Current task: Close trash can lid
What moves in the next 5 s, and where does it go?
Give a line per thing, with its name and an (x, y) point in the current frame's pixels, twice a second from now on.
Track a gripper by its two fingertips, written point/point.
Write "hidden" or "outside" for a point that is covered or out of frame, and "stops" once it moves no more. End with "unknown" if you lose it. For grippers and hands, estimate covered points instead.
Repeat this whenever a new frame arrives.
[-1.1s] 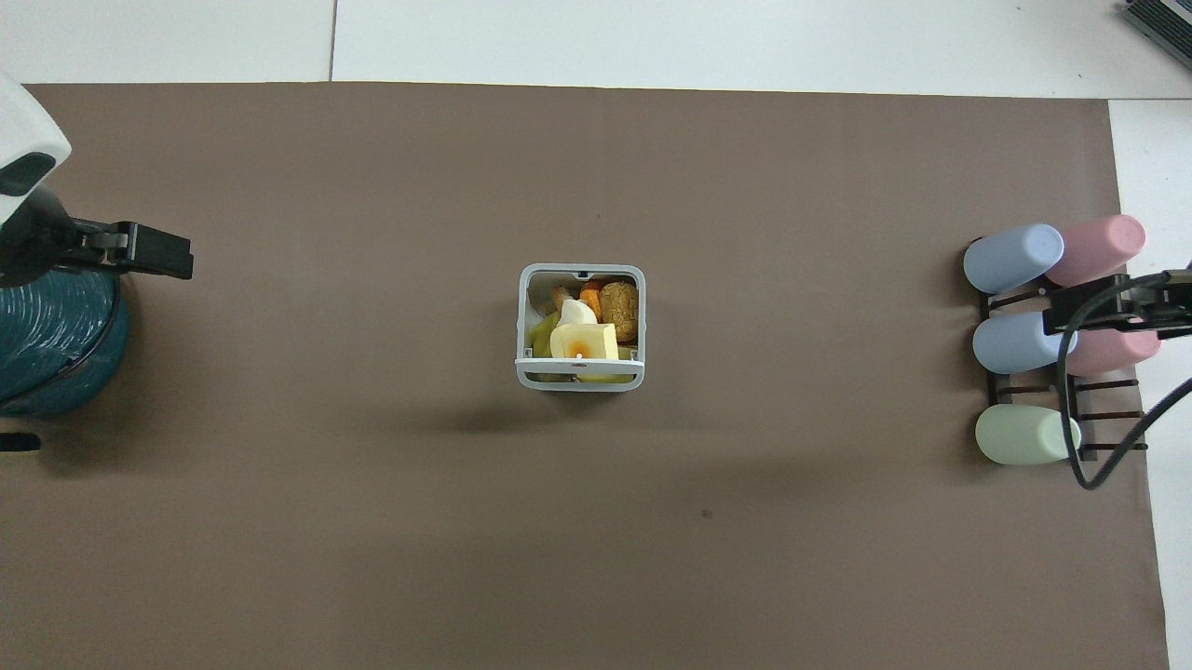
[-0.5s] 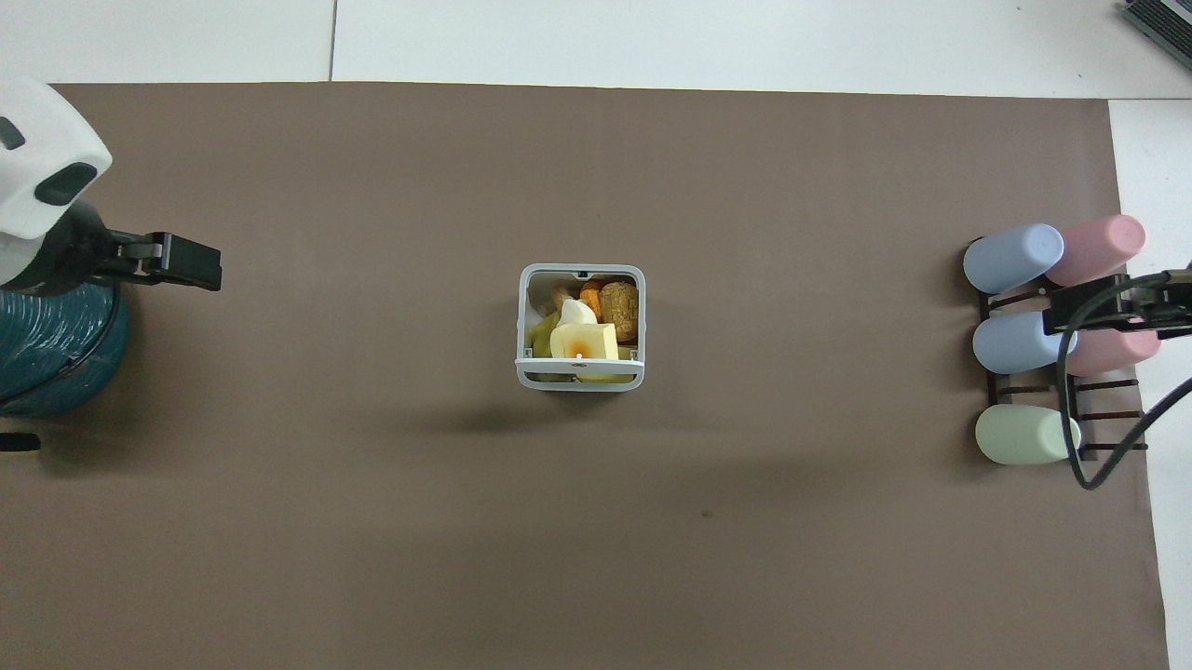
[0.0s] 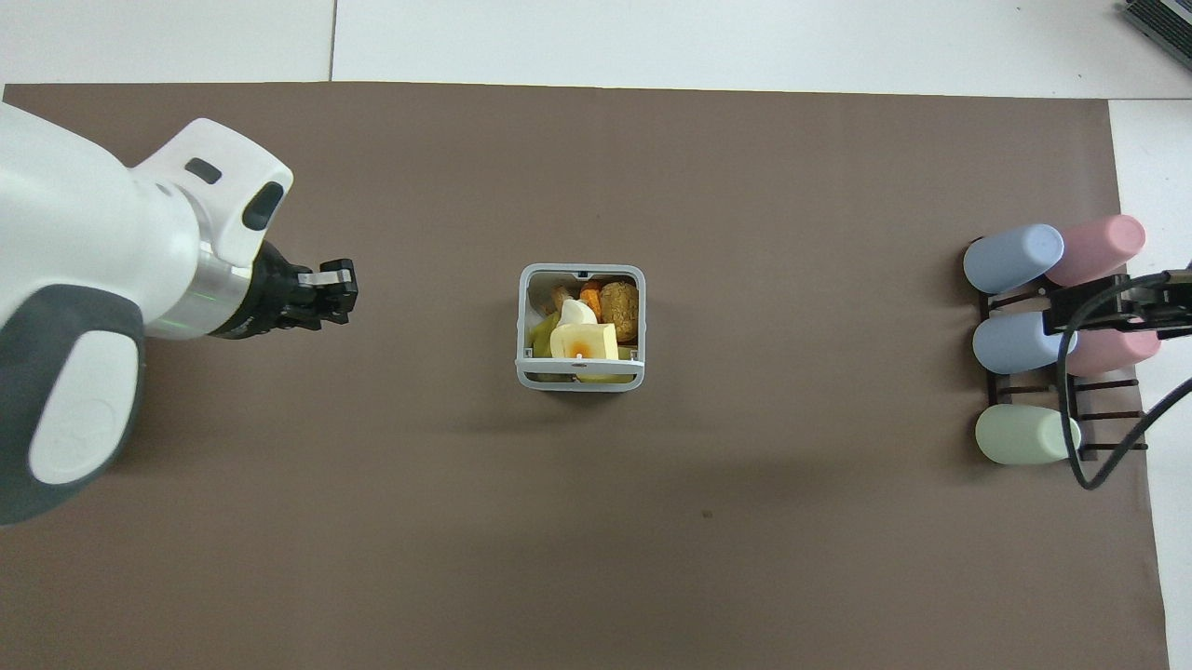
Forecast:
white trash can lid: (581, 370) (581, 370) (581, 370) (581, 363) (581, 345) (581, 331) stops
robot's left gripper: (344, 309)/(315, 316) (477, 379)/(475, 380) (549, 414)/(548, 415) (563, 373)/(562, 373) (572, 326)/(571, 326) (560, 296)/(559, 297) (571, 288)/(570, 289) (574, 284)/(574, 284) (580, 283)/(579, 283) (574, 284)/(573, 284) (454, 254)/(453, 254)

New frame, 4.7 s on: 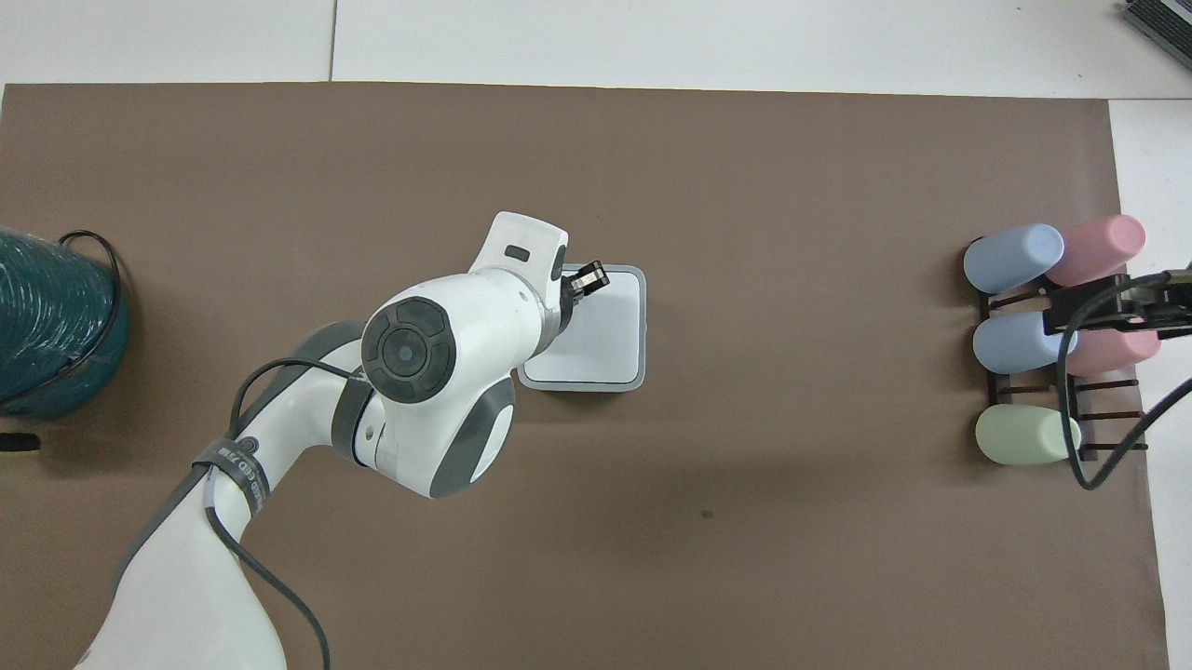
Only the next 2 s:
robot's left gripper: (545, 266)/(544, 267) (342, 238)/(341, 238) (180, 267)/(177, 267) (208, 274)/(152, 274) (216, 261)/(110, 261)

